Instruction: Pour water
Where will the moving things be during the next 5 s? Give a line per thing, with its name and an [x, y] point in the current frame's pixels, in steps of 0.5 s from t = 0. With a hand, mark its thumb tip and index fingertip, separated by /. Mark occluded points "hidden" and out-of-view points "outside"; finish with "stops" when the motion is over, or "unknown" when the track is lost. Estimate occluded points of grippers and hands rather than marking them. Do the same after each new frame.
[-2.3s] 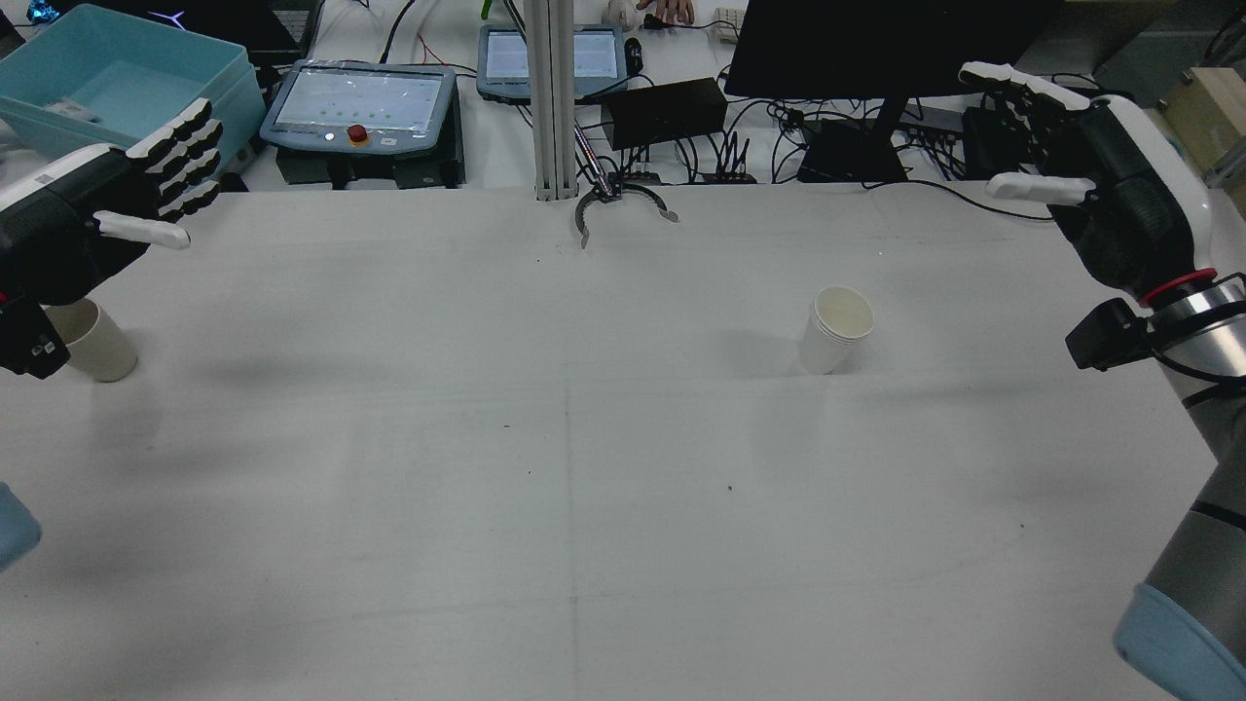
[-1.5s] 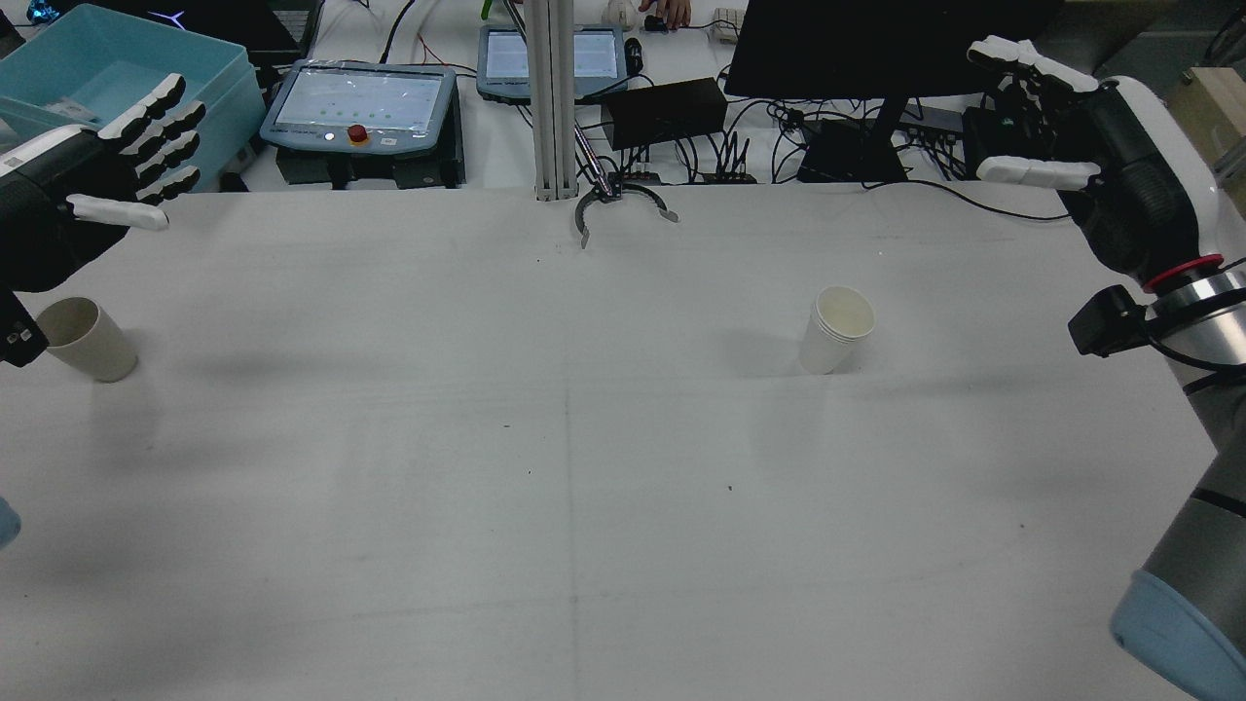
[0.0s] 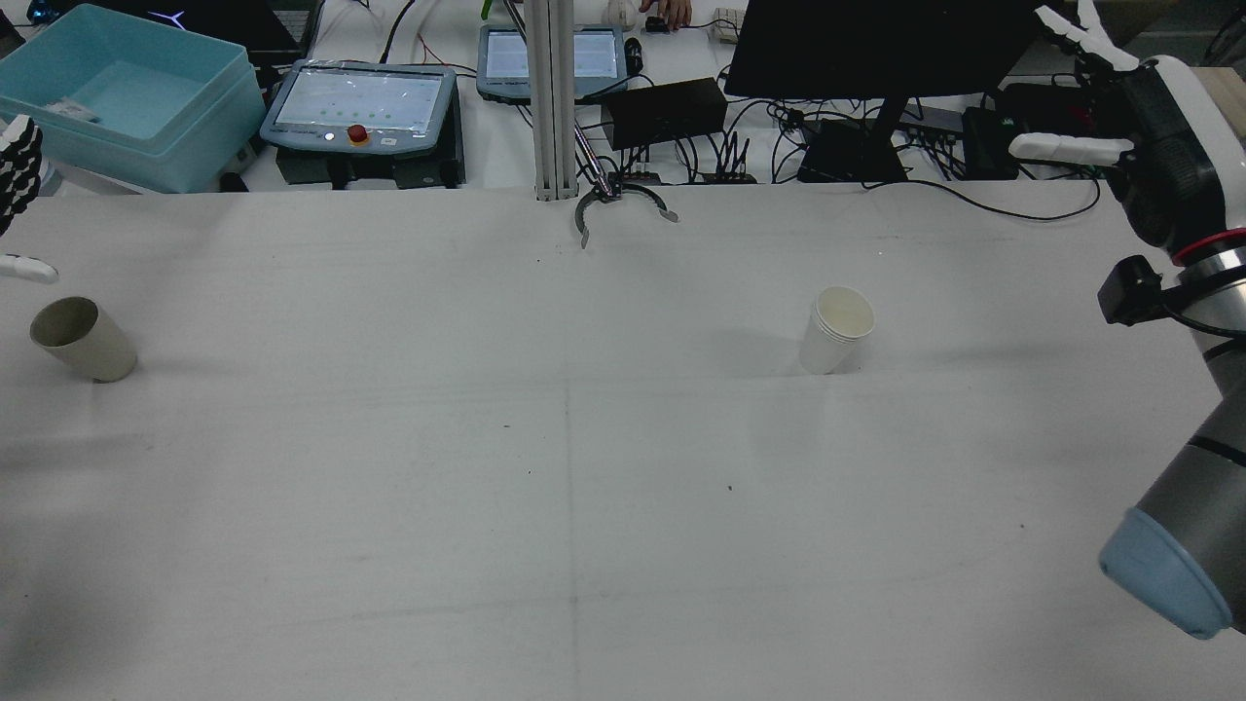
left robot hand: [56, 275]/[27, 117] outside outside outside [17, 382]/[4, 251] [50, 382]/[29, 242] [80, 383]/[61, 245] [92, 378]/[82, 240] [106, 374]/[97, 250] [120, 370]/[111, 261] [132, 365]/[124, 270]
right robot hand: [1010, 146]/[1038, 10] [988, 146]/[1016, 18] [970, 151]/[996, 23] [967, 154]/[990, 24] [969, 156]/[990, 25] [974, 156]/[995, 25] [978, 152]/[1001, 21] stops

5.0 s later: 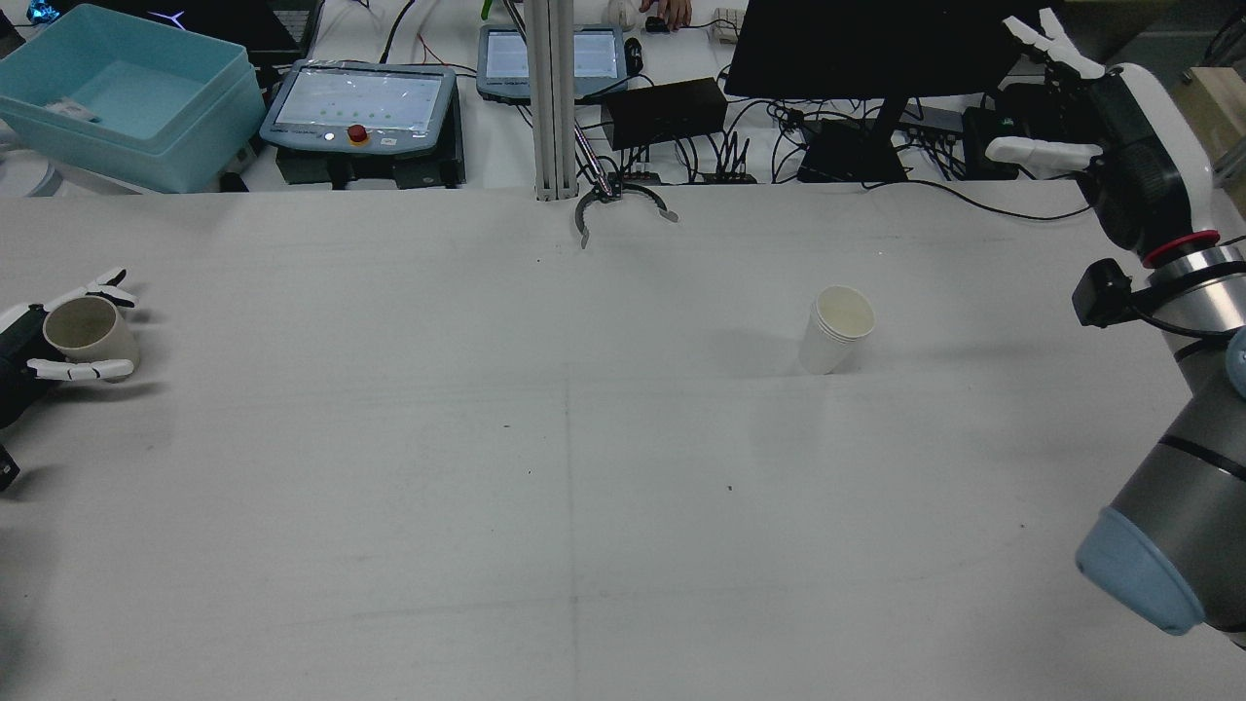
beige paper cup: [91, 337] [88, 328] [85, 320] [91, 313] [101, 306] [97, 310] [81, 319] [77, 320] [74, 321] stops
left robot hand: [132, 366]/[125, 271] [129, 351]/[123, 259] [125, 335]/[121, 246] [133, 326]/[129, 238] [143, 320]/[140, 230] [139, 322]/[136, 232] [122, 332]/[120, 242] [119, 334]/[117, 243] stops
right robot hand: [987, 150]/[1005, 19] [980, 156]/[996, 26] [973, 162]/[987, 33] [934, 214]/[950, 95] [885, 282]/[902, 175] [847, 337]/[870, 239] [840, 333]/[868, 238] [830, 337]/[859, 244] [820, 341]/[849, 251] [808, 345]/[837, 257] [796, 341]/[812, 289]

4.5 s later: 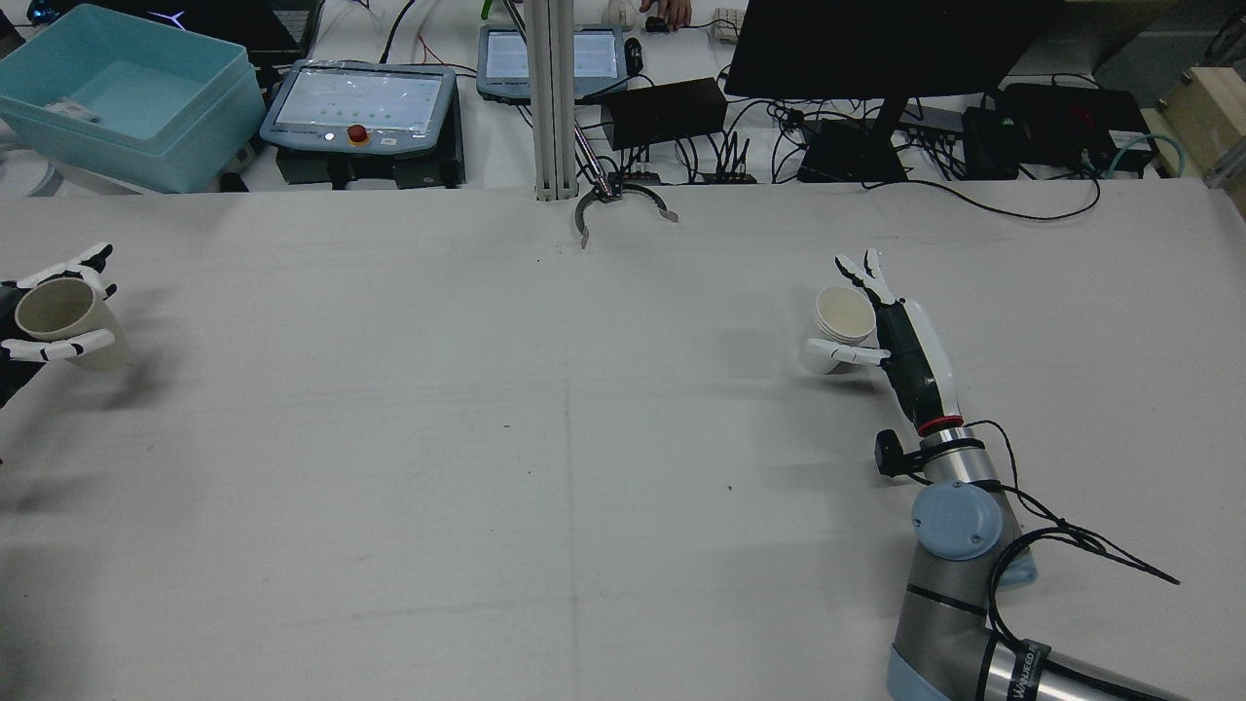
beige paper cup: [70, 323] [68, 327] [140, 308] [232, 291] [453, 338] [536, 361] [555, 378] [574, 396] [577, 393] [557, 361] [450, 278]
white paper cup: [839, 327] [832, 329] [835, 312] [840, 292] [847, 257] [830, 181] [757, 213] [684, 245] [667, 286] [689, 270] [738, 181]
left robot hand: [113, 335]/[111, 245] [111, 338]/[109, 249] [180, 322]/[180, 233] [268, 308]/[271, 220] [488, 365]/[496, 272] [571, 390]/[579, 291] [590, 409]/[599, 308] [609, 428]/[618, 325] [612, 425]/[622, 322] [591, 390]/[602, 289] [487, 299]/[491, 206]
right robot hand: [808, 345]/[837, 257] [796, 341]/[811, 290] [798, 318]/[816, 272] [802, 292]/[826, 247] [804, 261]/[829, 212] [780, 193]/[806, 130] [716, 245]/[725, 156] [651, 297]/[643, 183] [653, 342]/[624, 217] [682, 327]/[651, 202] [719, 238]/[706, 124]

